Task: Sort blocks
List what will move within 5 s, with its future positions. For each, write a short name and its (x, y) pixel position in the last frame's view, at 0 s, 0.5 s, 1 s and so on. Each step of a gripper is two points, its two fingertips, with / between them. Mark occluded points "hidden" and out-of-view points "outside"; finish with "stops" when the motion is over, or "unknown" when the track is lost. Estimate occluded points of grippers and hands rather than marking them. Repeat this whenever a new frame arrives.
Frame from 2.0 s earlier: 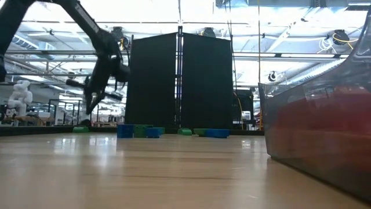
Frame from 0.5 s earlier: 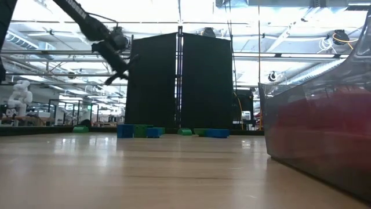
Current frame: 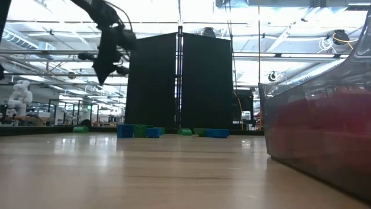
robot's left gripper: (104, 81)/(104, 81) (84, 108)/(84, 108) (80, 115)/(80, 115) (118, 96)/(118, 96) (177, 112)/(177, 112) (150, 126)/(150, 126) (133, 104)/(133, 104) (104, 99)/(104, 99) (93, 103)/(93, 103) (90, 106)/(90, 106) (138, 69)/(138, 69)
robot's right gripper: outside outside outside outside outside outside outside outside outside outside (245, 4)/(245, 4)

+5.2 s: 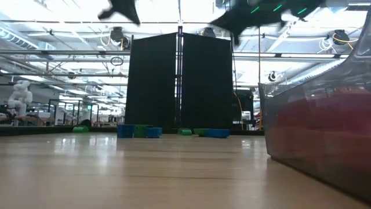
robot's left gripper: (143, 25)/(143, 25) outside outside (109, 57)/(109, 57) (99, 107)/(99, 107) (98, 109)/(98, 109) (98, 103)/(98, 103) (113, 91)/(113, 91) (112, 78)/(112, 78) (95, 95)/(95, 95) (83, 114)/(83, 114)
robot's right gripper: (211, 22)/(211, 22) (131, 45)/(131, 45) (141, 99)/(141, 99) (178, 98)/(178, 98) (208, 25)/(208, 25) (228, 13)/(228, 13) (232, 16)/(232, 16) (239, 14)/(239, 14) (249, 14)/(249, 14) (249, 9)/(249, 9) (249, 9)/(249, 9)

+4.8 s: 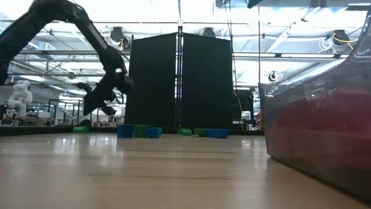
green cylinder block: (81, 129) (81, 129) (81, 129) (81, 129) (81, 129) (81, 129) (82, 129) (85, 129) (85, 129) (92, 129) (95, 129)
robot's left gripper: (88, 111)/(88, 111) (83, 113)/(83, 113) (77, 105)/(77, 105) (97, 109)/(97, 109) (89, 116)/(89, 116) (82, 118)/(82, 118) (84, 121)/(84, 121) (103, 117)/(103, 117) (86, 116)/(86, 116) (84, 124)/(84, 124) (95, 118)/(95, 118)
robot's right gripper: (249, 9)/(249, 9) (249, 9)/(249, 9) (248, 9)/(248, 9) (248, 9)/(248, 9) (249, 9)/(249, 9) (248, 9)/(248, 9) (248, 9)/(248, 9) (246, 6)/(246, 6) (246, 7)/(246, 7) (243, 4)/(243, 4) (244, 4)/(244, 4)

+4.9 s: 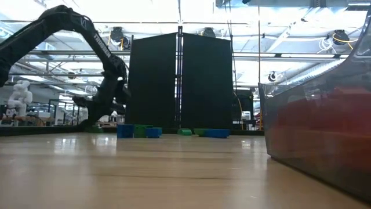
robot's left gripper: (93, 121)/(93, 121) (95, 121)/(95, 121) (98, 123)/(98, 123) (118, 121)/(118, 121) (158, 106)/(158, 106) (161, 86)/(161, 86) (165, 110)/(165, 110) (153, 122)/(153, 122) (142, 123)/(142, 123) (147, 117)/(147, 117) (153, 97)/(153, 97)
robot's right gripper: (244, 4)/(244, 4) (244, 4)/(244, 4) (243, 4)/(243, 4) (246, 6)/(246, 6) (245, 5)/(245, 5) (246, 2)/(246, 2) (247, 3)/(247, 3) (247, 3)/(247, 3) (246, 2)/(246, 2) outside outside

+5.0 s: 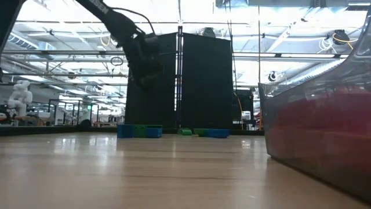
robot's left gripper: (153, 97)/(153, 97) (137, 114)/(137, 114) (125, 113)/(125, 113) (158, 104)/(158, 104) (143, 107)/(143, 107) (153, 78)/(153, 78) (137, 89)/(137, 89) (143, 103)/(143, 103) (138, 111)/(138, 111) (147, 65)/(147, 65) (162, 49)/(162, 49)
robot's right gripper: outside outside outside (233, 1)/(233, 1) (232, 5)/(232, 5) (228, 3)/(228, 3) (226, 3)/(226, 3) (225, 2)/(225, 2) (225, 2)/(225, 2) (232, 4)/(232, 4) outside

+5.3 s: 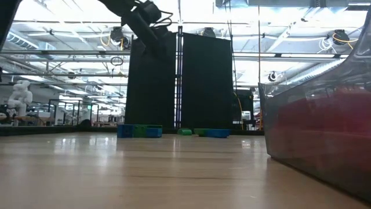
robot's left gripper: (173, 60)/(173, 60) (200, 53)/(203, 50) (171, 88)/(177, 87) (153, 110)/(163, 112) (144, 110)/(154, 112) (151, 111)/(161, 112) (152, 120)/(159, 120) (153, 119)/(158, 120) (151, 122)/(156, 123) (154, 122)/(158, 123) (157, 122)/(157, 122)

